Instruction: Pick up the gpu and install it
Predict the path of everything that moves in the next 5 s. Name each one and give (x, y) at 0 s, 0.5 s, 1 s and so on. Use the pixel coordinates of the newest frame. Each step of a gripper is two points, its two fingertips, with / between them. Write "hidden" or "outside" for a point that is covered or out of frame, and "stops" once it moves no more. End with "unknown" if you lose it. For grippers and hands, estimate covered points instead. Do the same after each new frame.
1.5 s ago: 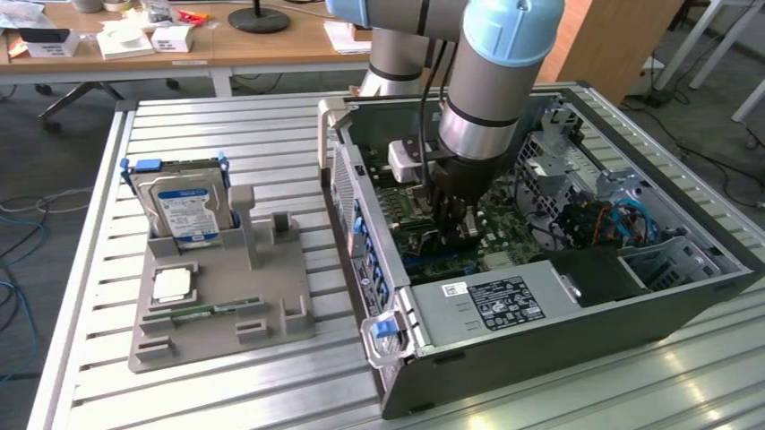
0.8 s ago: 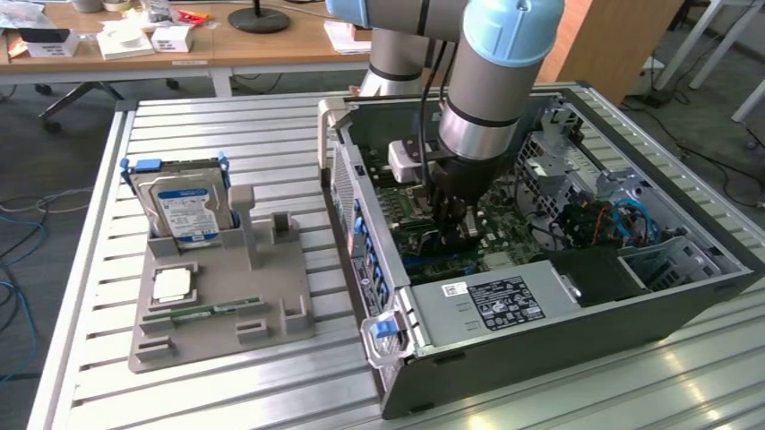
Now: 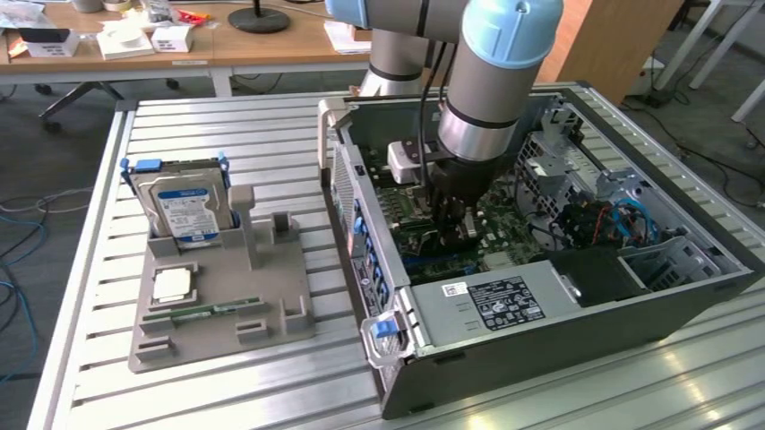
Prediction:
gripper: (438, 237)/(442, 246) (437, 237)/(441, 246) (437, 237)/(441, 247) (437, 235)/(442, 248) (438, 232)/(443, 245) (439, 226)/(446, 239) (442, 218)/(448, 231) (444, 209)/(450, 223) (446, 201)/(453, 215) (448, 195)/(455, 209) (448, 194)/(455, 208)

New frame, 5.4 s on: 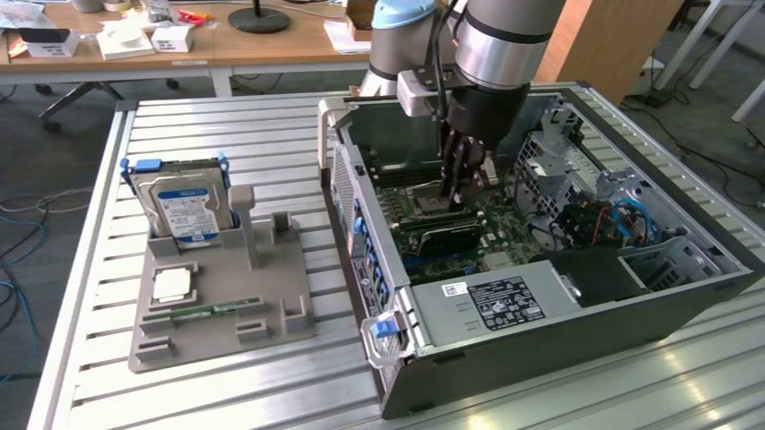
gripper: (448, 194)/(455, 208) (448, 194)/(455, 208) (450, 198)/(453, 204) (451, 201)/(452, 201) (451, 201)/(451, 201) (450, 205)/(450, 205) (449, 209)/(449, 210) (448, 212)/(448, 212) (444, 212)/(444, 212) (441, 215)/(441, 215) (439, 218)/(439, 219)

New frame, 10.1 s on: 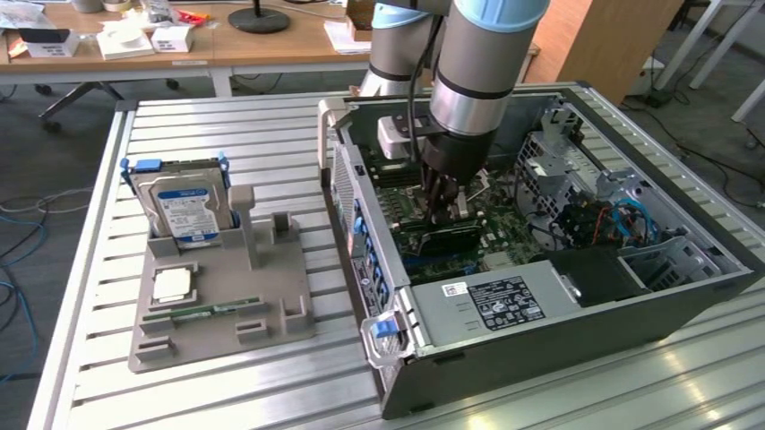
gripper: (433, 226)/(433, 226) (433, 226)/(433, 226) (433, 226)/(433, 226) (433, 226)/(433, 226) (432, 227)/(432, 227) (432, 227)/(432, 227) (432, 226)/(432, 227) (434, 223)/(434, 223) (434, 219)/(434, 220) (436, 215)/(436, 215) (437, 210)/(437, 210)

